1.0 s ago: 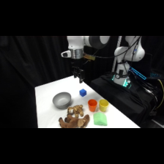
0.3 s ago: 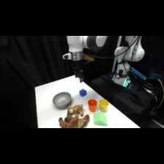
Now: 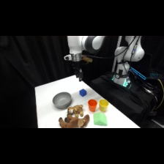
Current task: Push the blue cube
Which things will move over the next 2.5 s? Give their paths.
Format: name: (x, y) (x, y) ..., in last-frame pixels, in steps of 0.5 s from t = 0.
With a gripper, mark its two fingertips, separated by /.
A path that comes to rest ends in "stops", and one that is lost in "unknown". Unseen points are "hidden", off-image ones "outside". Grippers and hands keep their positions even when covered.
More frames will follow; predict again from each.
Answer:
black robot gripper: (77, 77)/(80, 81) (79, 80)/(80, 81) (81, 85)/(82, 86) (83, 90)/(84, 90) (83, 90)/(84, 90) (81, 86)/(82, 86)

